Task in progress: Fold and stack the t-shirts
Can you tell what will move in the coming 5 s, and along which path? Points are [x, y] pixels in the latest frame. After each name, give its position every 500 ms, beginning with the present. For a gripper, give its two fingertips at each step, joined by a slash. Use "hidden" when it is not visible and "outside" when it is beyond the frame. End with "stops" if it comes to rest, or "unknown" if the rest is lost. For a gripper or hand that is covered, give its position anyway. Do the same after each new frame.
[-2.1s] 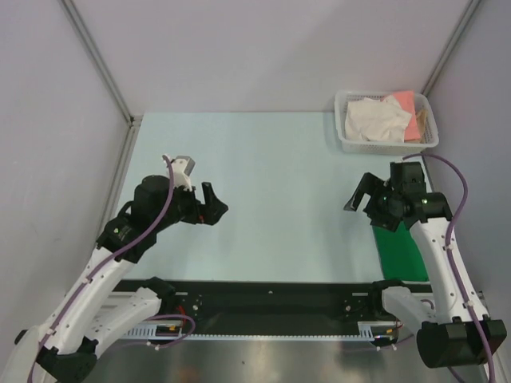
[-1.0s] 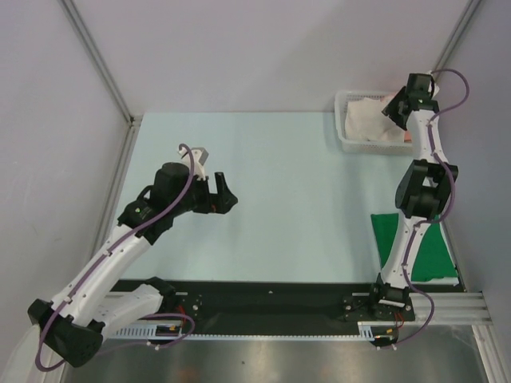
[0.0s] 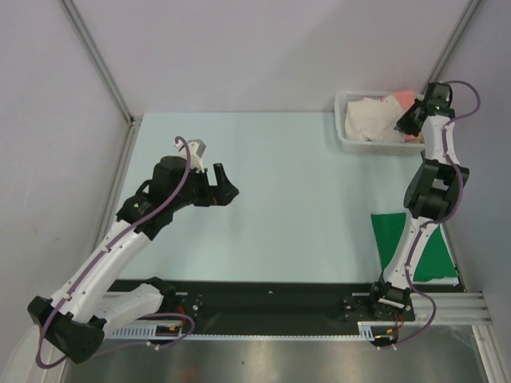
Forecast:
cream t-shirt: [377, 120] [374, 75] [319, 155] [268, 238] [270, 237] [271, 236] [267, 218] [255, 223] stops
robot's left gripper: [212, 191]/[237, 191] [197, 180]/[223, 181] [180, 193]/[208, 192] [239, 245]/[262, 252] [264, 261]/[281, 267] [262, 258]/[262, 258] [206, 211]/[206, 211] [171, 192]/[189, 191] [202, 213]/[211, 212] [214, 241]/[224, 237] [219, 247]/[227, 242]
robot's right gripper: [398, 128]/[398, 128] [386, 35]/[386, 35] [276, 153]/[297, 159] [298, 225]/[314, 233] [294, 218]/[305, 225] [299, 217]/[299, 217] [351, 187]/[351, 187] [334, 171]/[346, 176] [325, 207]/[334, 209] [329, 228]/[340, 234] [324, 223]/[334, 228]

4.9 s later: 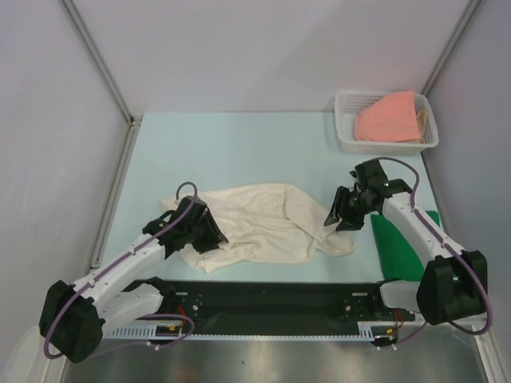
cream t-shirt: [255, 225] [255, 225] [255, 225] [255, 225] [255, 225] [255, 225] [253, 212] [237, 130] [208, 67] [193, 154] [231, 208]
robot's left gripper: [219, 246]/[227, 241] [220, 250]/[228, 244] [224, 247]/[226, 245] [225, 233]/[225, 233] [222, 233]/[222, 233] [221, 233]/[221, 233] [217, 217]/[217, 217] [172, 59]/[172, 59] outside [27, 19]/[27, 19] [179, 92]/[179, 92]
robot's right gripper: [325, 224]/[336, 229] [320, 230]/[331, 234] [318, 234]/[327, 238] [320, 240]/[326, 244] [317, 239]/[325, 242] [320, 232]/[324, 233] [323, 222]/[323, 222] [324, 104]/[324, 104] [346, 90]/[346, 90] [341, 139]/[341, 139] [311, 163]/[312, 164]

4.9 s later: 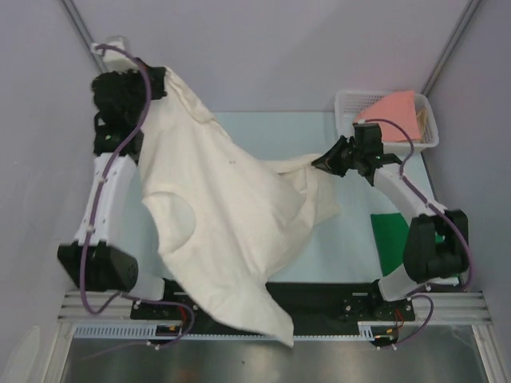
cream t-shirt: [228, 209] [241, 204] [255, 199] [257, 198] [257, 198] [256, 196] [254, 192] stops
robot's left gripper: [163, 67]/[163, 67] [158, 104]/[183, 95] [215, 214]/[227, 211] [219, 269]/[227, 263] [227, 265]/[231, 262] [212, 219]/[212, 219] [184, 221]/[184, 221] [185, 221]/[185, 221] [190, 210]/[190, 210] [191, 208]/[191, 208] [176, 203]/[192, 194]
robot's right gripper: [314, 164]/[314, 164] [313, 145]/[331, 155] [327, 206]/[343, 214] [323, 206]/[339, 214] [324, 206]/[340, 213] [328, 207]/[337, 212] [330, 198]/[339, 205] [332, 195]/[340, 202] [336, 195]/[343, 201] [338, 197]/[342, 200] [340, 199]/[340, 199]

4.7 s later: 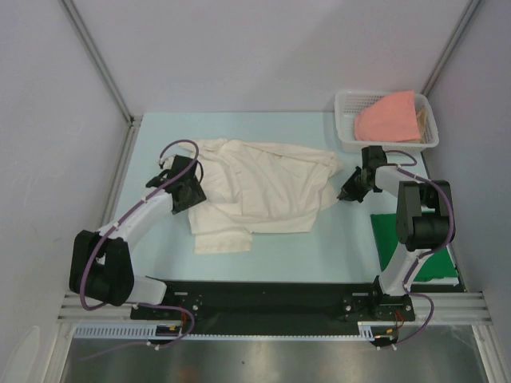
cream t-shirt: [254, 191] [254, 191] [255, 191] [255, 191] [255, 191] [253, 186] [239, 160] [211, 149] [207, 198] [246, 230] [275, 231]
robot's left gripper: [183, 207]/[198, 200] [182, 227]/[186, 224] [191, 256]/[197, 253] [192, 252]/[197, 248] [191, 253]/[198, 249] [192, 243]/[192, 243] [142, 129]/[142, 129] [91, 57]/[91, 57] outside [194, 89]/[194, 89] [208, 133]/[208, 133]
robot's right gripper: [339, 198]/[339, 198] [342, 204]/[342, 204] [341, 206]/[341, 206] [342, 207]/[342, 207] [342, 207]/[342, 207] [342, 207]/[342, 207] [340, 147]/[340, 147] [352, 105]/[352, 105] [410, 137]/[410, 137] [347, 141]/[347, 141] [351, 157]/[351, 157]

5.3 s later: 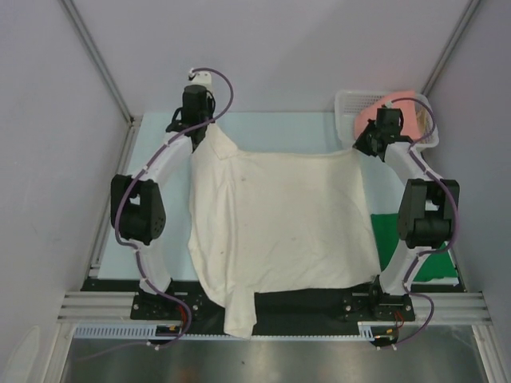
cream t-shirt: [273, 223] [212, 153] [195, 176] [254, 207] [271, 215] [270, 213] [271, 217] [272, 224] stops
robot's left gripper: [203, 109]/[203, 109] [129, 42]/[129, 42] outside [151, 39]/[151, 39] [208, 124]/[208, 124] [206, 122]/[206, 122] [206, 155]/[206, 155] [201, 188]/[201, 188] [202, 207]/[202, 207] [180, 206]/[201, 193] [183, 199]/[197, 192]
robot's right gripper: [355, 146]/[355, 146] [386, 105]/[386, 105] [435, 104]/[435, 104] [360, 105]/[360, 105] [353, 141]/[353, 141] [352, 140]/[352, 140] [359, 141]/[359, 141] [361, 157]/[361, 157] [364, 166]/[364, 166] [365, 176]/[374, 182] [345, 167]/[361, 174]

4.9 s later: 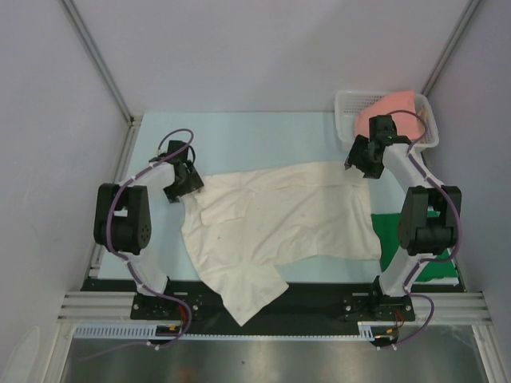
cream t-shirt: [272, 226] [260, 218] [255, 215] stops
robot's left gripper: [180, 200]/[197, 191] [185, 183]/[185, 183] [152, 171]/[173, 164] [176, 192]/[187, 184] [171, 200]/[183, 193] [177, 202]/[188, 196] [183, 199]/[185, 198] [183, 190]/[183, 190] stops
robot's right gripper: [347, 168]/[364, 176] [325, 174]/[343, 179] [325, 202]/[345, 206] [335, 172]/[340, 176] [339, 172]/[344, 177] [344, 180]/[349, 184] [343, 180]/[348, 184] [346, 180]/[351, 185] [345, 183]/[349, 187] [347, 184]/[347, 184] [353, 179]/[353, 179]

